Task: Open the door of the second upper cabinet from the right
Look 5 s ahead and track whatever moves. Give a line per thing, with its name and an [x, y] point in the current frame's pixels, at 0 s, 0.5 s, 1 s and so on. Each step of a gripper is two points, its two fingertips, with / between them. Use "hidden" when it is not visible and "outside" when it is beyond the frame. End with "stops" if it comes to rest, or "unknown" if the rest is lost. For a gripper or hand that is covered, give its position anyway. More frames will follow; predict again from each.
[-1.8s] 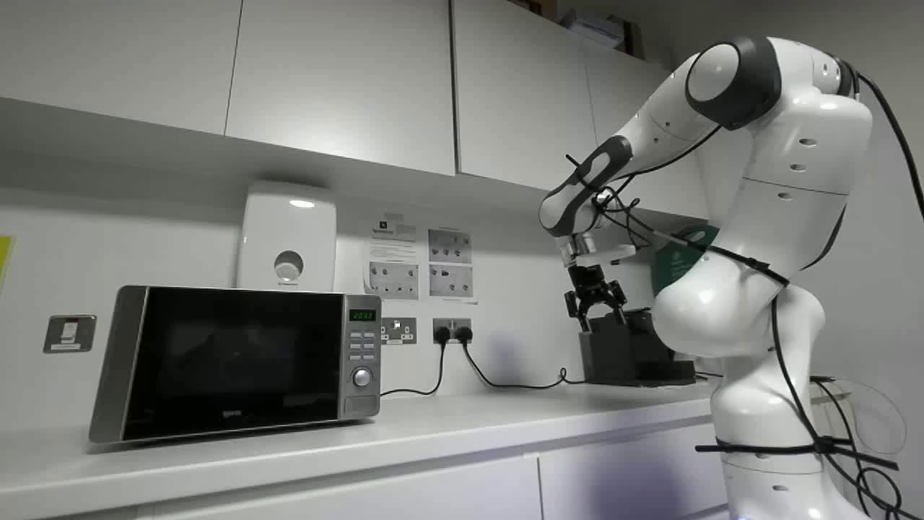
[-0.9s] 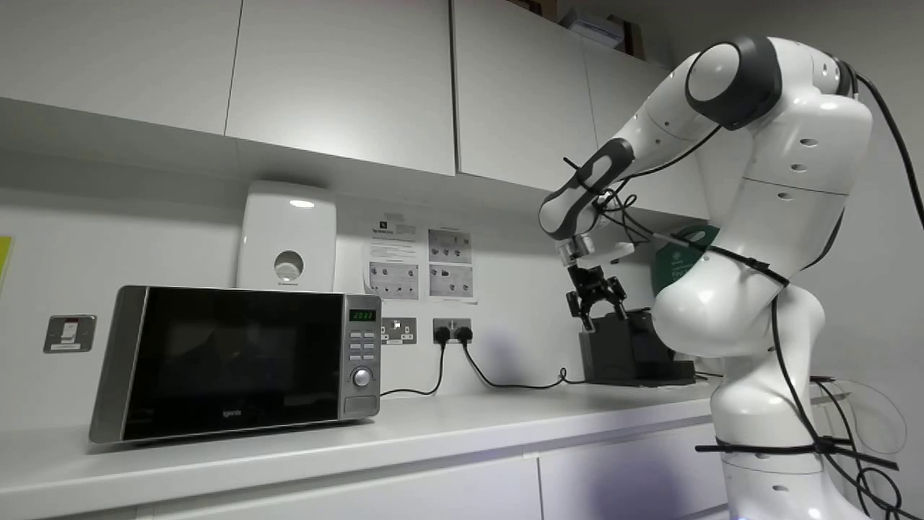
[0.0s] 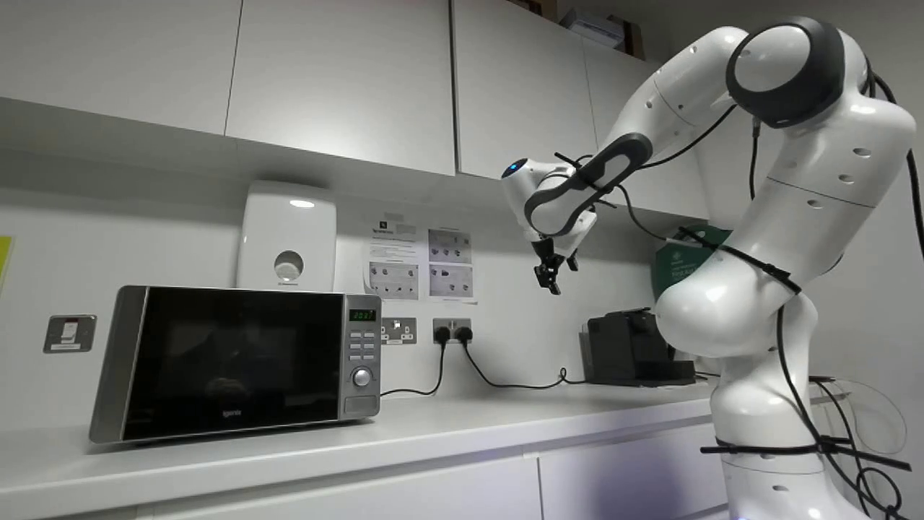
gripper: [574, 271]/[558, 293] [551, 243]/[534, 266] [544, 226]/[525, 250] [540, 206]/[526, 233] [529, 200]/[518, 227] [517, 192]/[509, 219] [507, 185]/[502, 211] [508, 183]/[504, 210] [507, 183]/[503, 210] [490, 174]/[489, 199] [469, 169]/[469, 194]

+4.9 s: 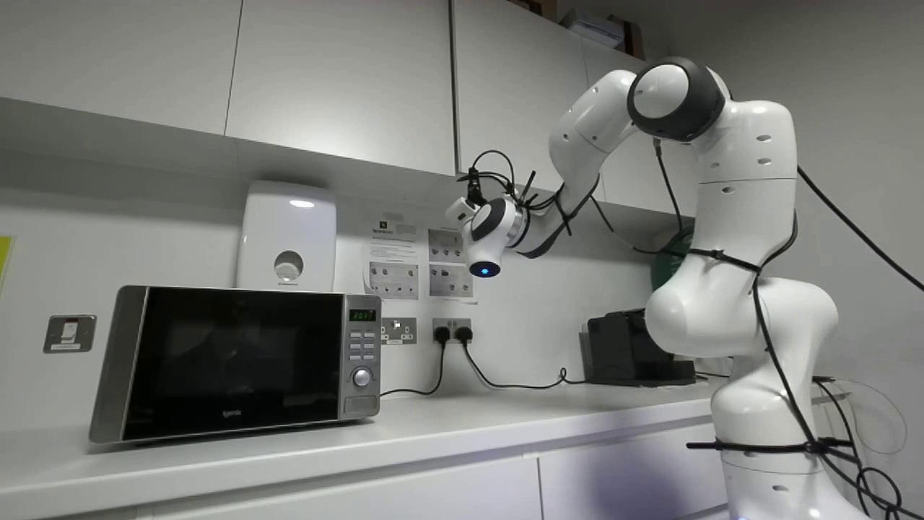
gripper: [470, 170]/[471, 194] [478, 164]/[477, 187] [478, 167]/[470, 190] [476, 159]/[467, 181] [478, 154]/[470, 176] [476, 152]/[468, 173] [472, 146]/[465, 168] [472, 147]/[466, 164] [472, 151]/[469, 159] [480, 146]/[476, 154] [489, 140]/[485, 148]

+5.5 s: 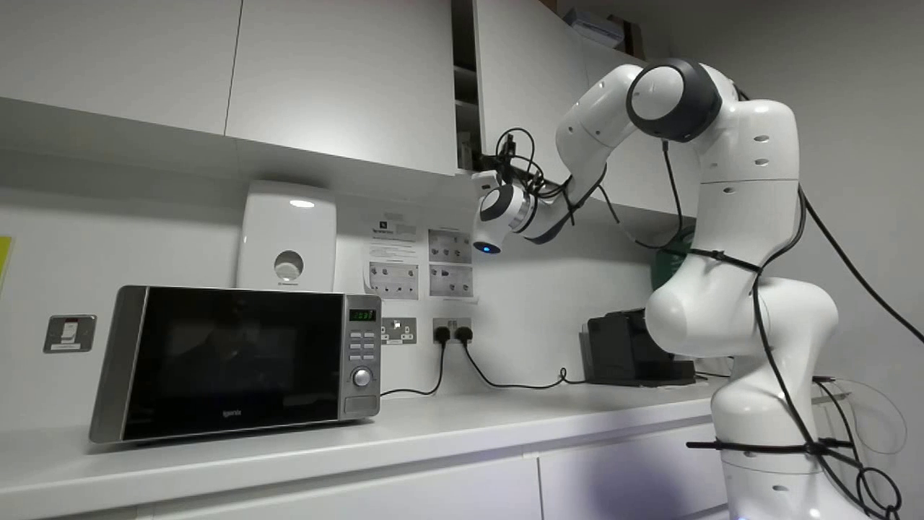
white cabinet door: [534, 90] [538, 88] [544, 86] [554, 82] [562, 79] [565, 78] [567, 78] [566, 78] [570, 77] [604, 69] [639, 65]
gripper: [508, 136]/[500, 149] [522, 136]/[510, 155] [533, 130]/[523, 147] [546, 126]/[536, 142] [564, 121]/[554, 137] [568, 121]/[557, 136] [570, 121]/[559, 136] [563, 111]/[548, 130] [559, 76]/[541, 101] [621, 45]/[606, 74] [674, 25]/[658, 57]

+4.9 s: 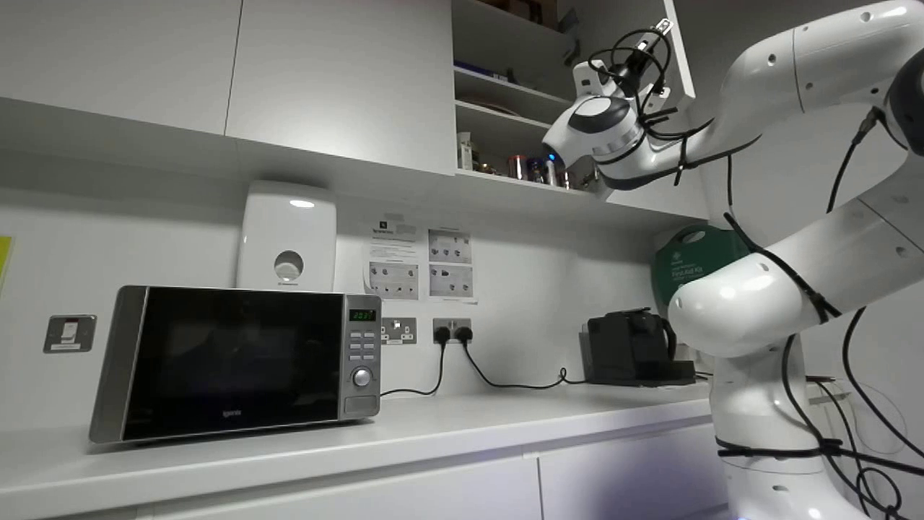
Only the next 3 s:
white cabinet door: [635, 65] [661, 66] [672, 68] [682, 71] [680, 69] [675, 69] [671, 68]
gripper: [667, 23]/[652, 55] [650, 59]/[631, 91] [587, 105]/[566, 130] [576, 141]/[550, 156] [555, 183]/[527, 191] [530, 210]/[502, 212] [528, 222]/[500, 229]

